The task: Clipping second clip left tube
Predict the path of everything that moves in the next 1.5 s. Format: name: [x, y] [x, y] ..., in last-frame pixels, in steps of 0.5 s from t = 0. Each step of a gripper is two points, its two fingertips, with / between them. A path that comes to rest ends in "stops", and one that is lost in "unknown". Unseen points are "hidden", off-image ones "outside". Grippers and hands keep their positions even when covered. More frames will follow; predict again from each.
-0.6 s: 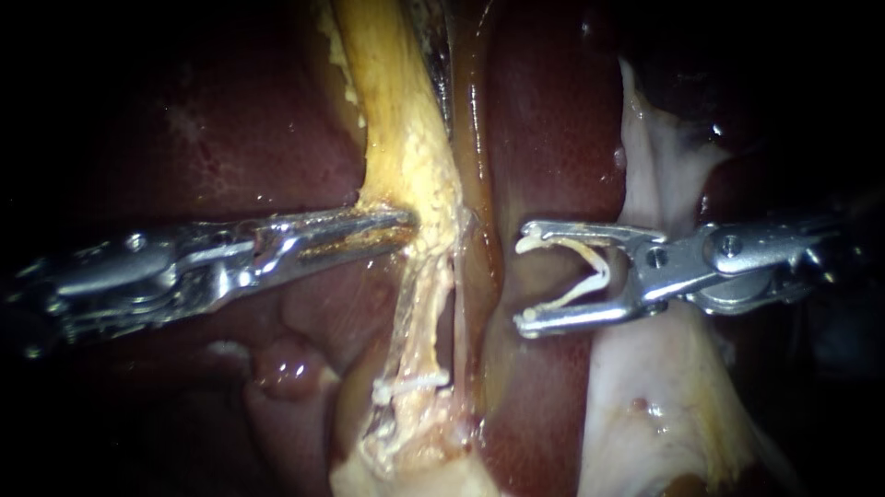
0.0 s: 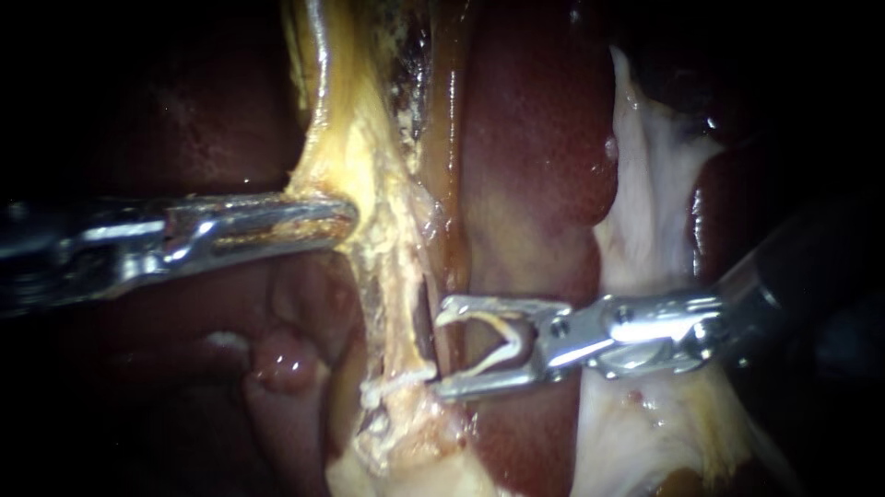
white surgical clip: [481, 349] [424, 374] [392, 380] [367, 382]
right gripper: [442, 302]/[434, 393] [392, 331]/[381, 419] [358, 348]/[349, 417] [327, 369]/[328, 404]

